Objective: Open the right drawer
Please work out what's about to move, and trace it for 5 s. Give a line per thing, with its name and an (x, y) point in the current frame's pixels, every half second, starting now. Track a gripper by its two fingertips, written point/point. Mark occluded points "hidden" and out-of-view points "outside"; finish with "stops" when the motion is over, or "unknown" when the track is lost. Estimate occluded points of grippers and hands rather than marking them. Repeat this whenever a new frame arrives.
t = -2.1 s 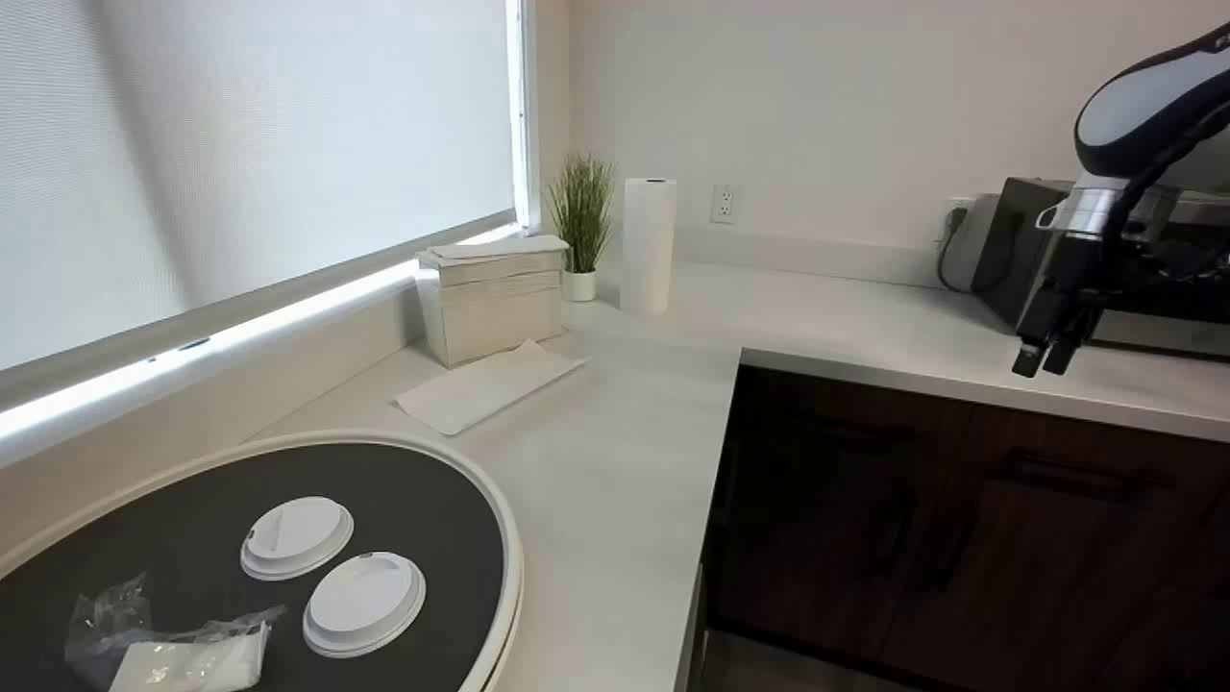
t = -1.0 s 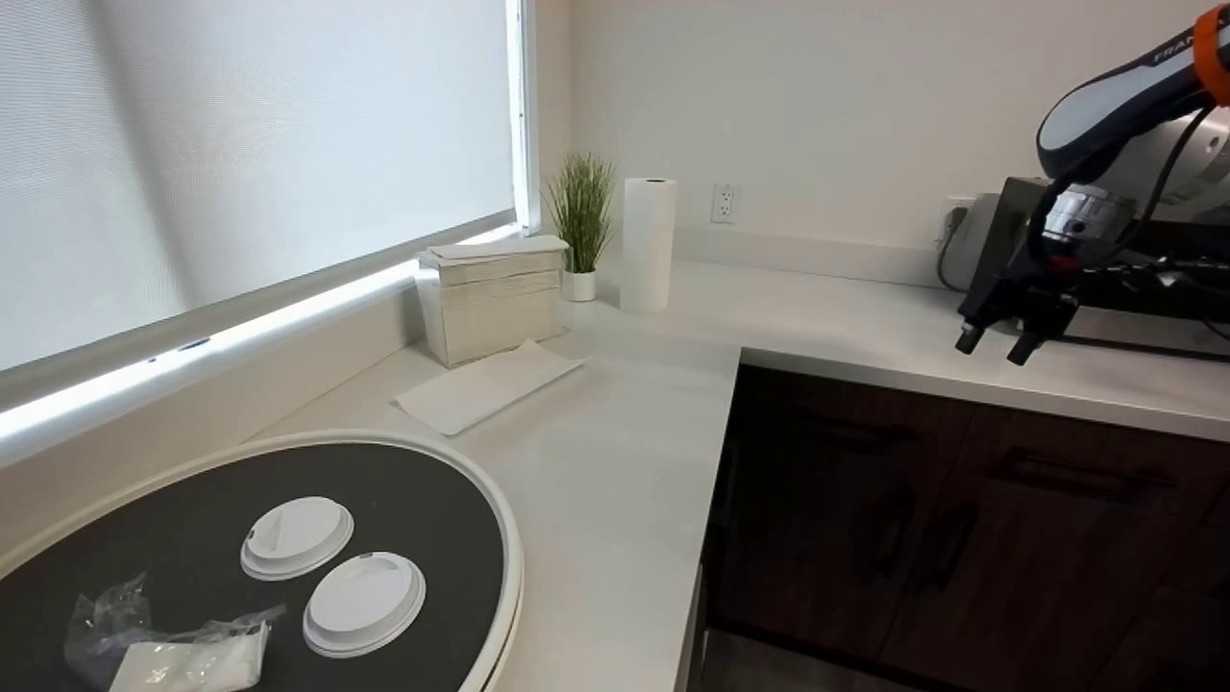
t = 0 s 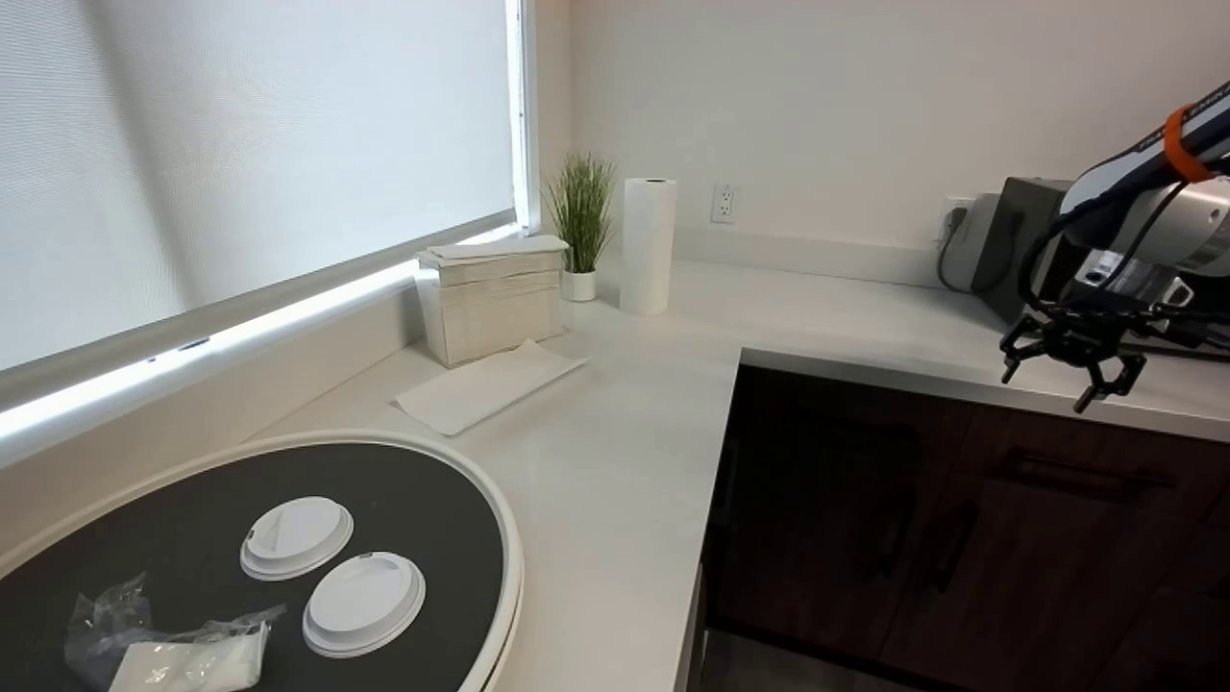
gripper: (1077, 409)/(1009, 383) (1112, 450)/(1047, 415) (1112, 457)/(1053, 419) (1113, 458)/(1056, 419) (1118, 452)/(1078, 410) (1118, 477)/(1087, 435) (1091, 475)/(1070, 431) (1090, 479)/(1069, 434) (1074, 488)/(1053, 443) (1074, 493)/(1057, 448) (1075, 506)/(1058, 461)

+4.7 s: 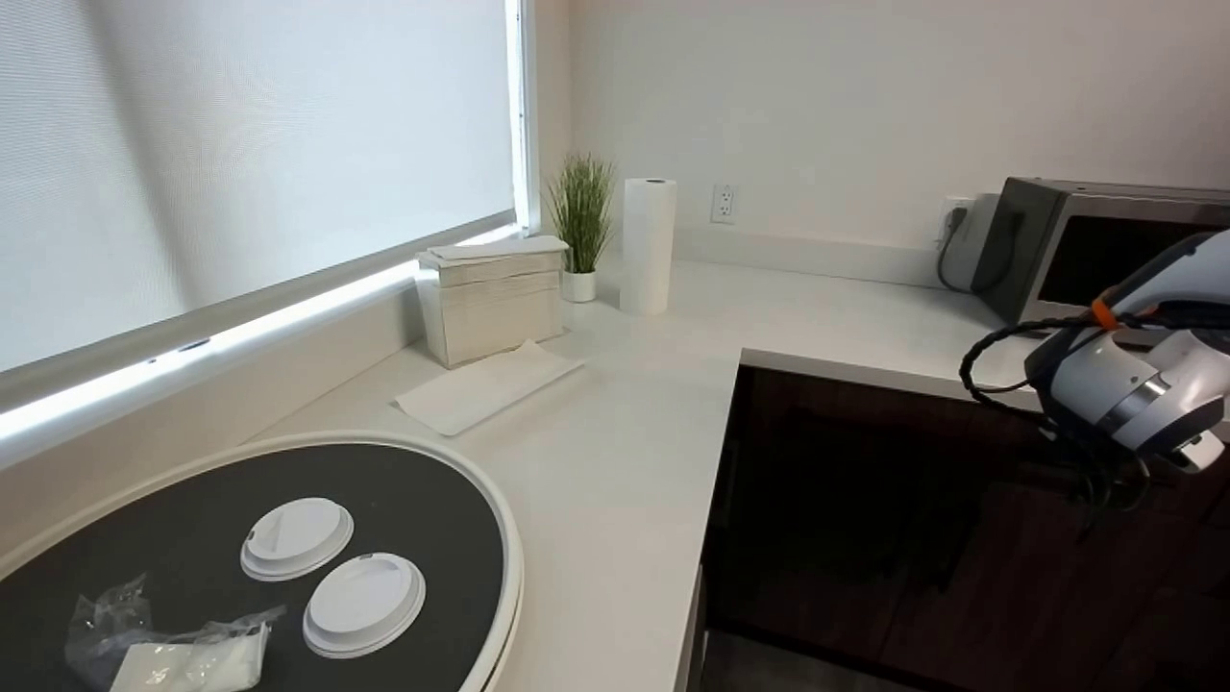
gripper: (1075, 498)/(1059, 454) (1082, 513)/(1065, 468) (1098, 521)/(1076, 476) (1109, 533)/(1085, 487) (1120, 547)/(1094, 499) (1097, 510)/(1077, 459) (1145, 536)/(1118, 478) outside/(1190, 470) outside/(1195, 467) outside/(1188, 422) outside/(1148, 388)

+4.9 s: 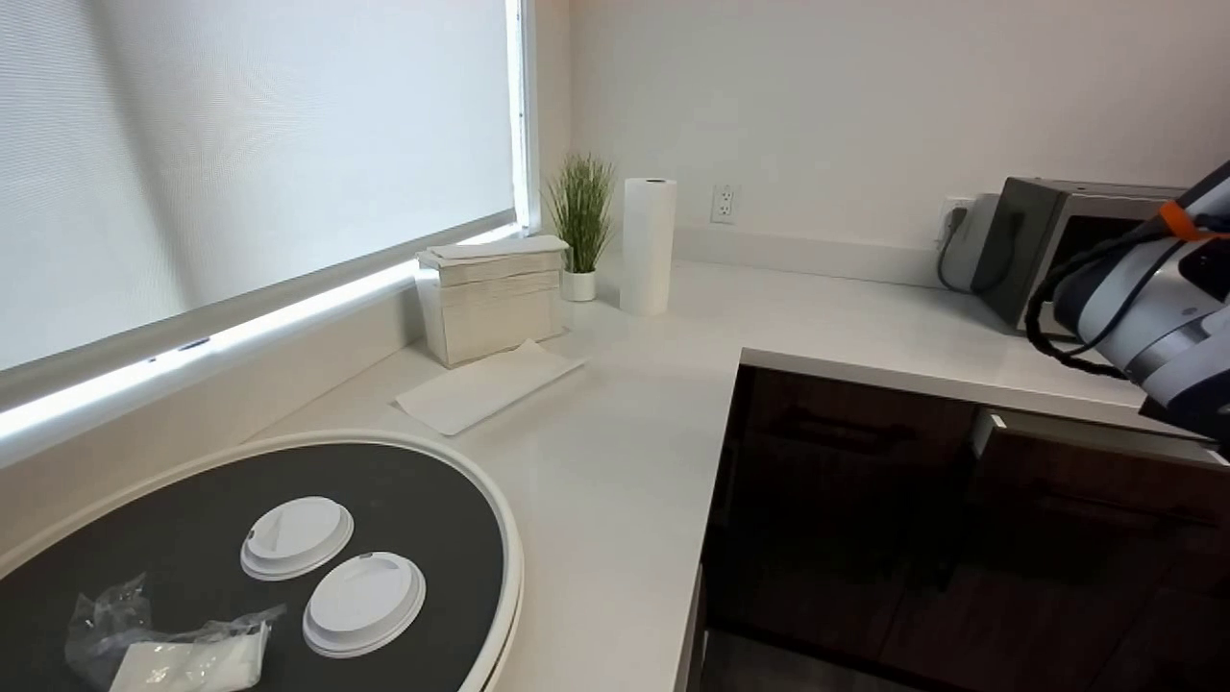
dark wooden drawer with white interior: (1099, 484) (1099, 484) (1099, 484) (1099, 484) (1099, 484) (1099, 484) (1100, 485) (1102, 487) (1111, 500) (1117, 508) (1122, 514)
gripper: outside/(1157, 397) (1179, 384)/(1123, 380) (1139, 422)/(1134, 422) (1105, 416)/(1105, 416) (1097, 419)/(1096, 419) (1094, 427)/(1094, 427) (1098, 440)/(1097, 440) (1108, 451)/(1108, 451) (1133, 483)/(1133, 483) (1142, 507)/(1141, 507) (1148, 530)/(1147, 529)

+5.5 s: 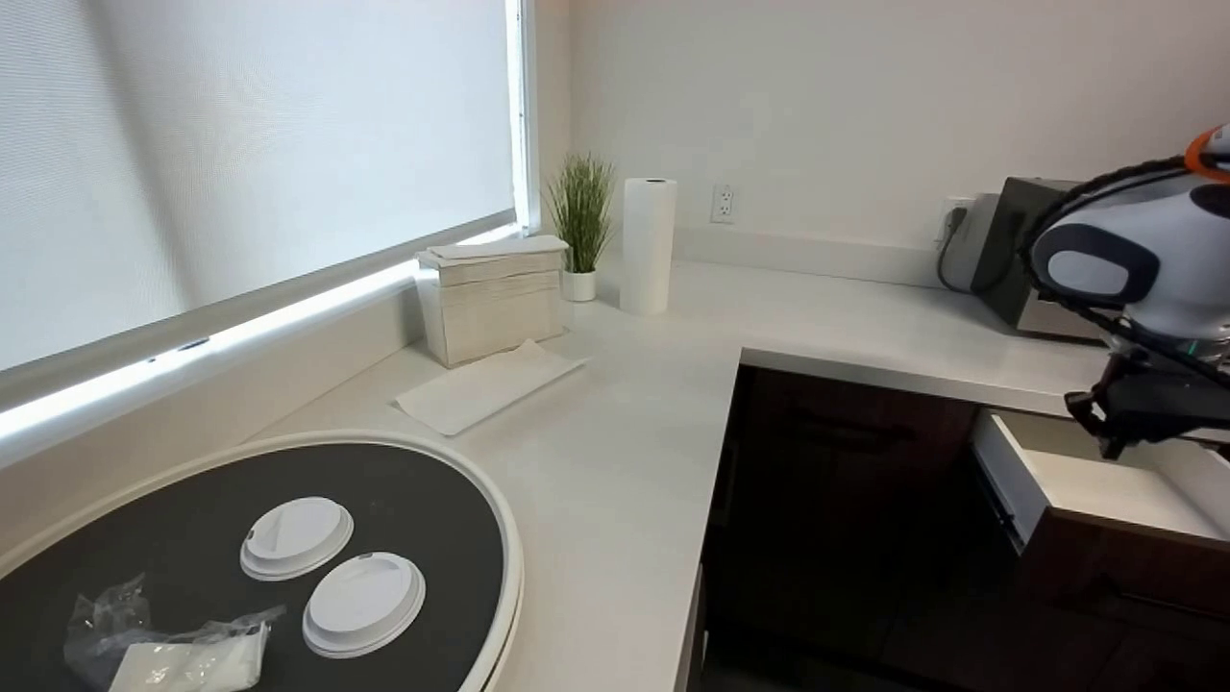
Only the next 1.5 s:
gripper: (1111, 455)/(1110, 455) (1135, 380)/(1108, 379) outside/(1146, 336) outside/(1139, 334)

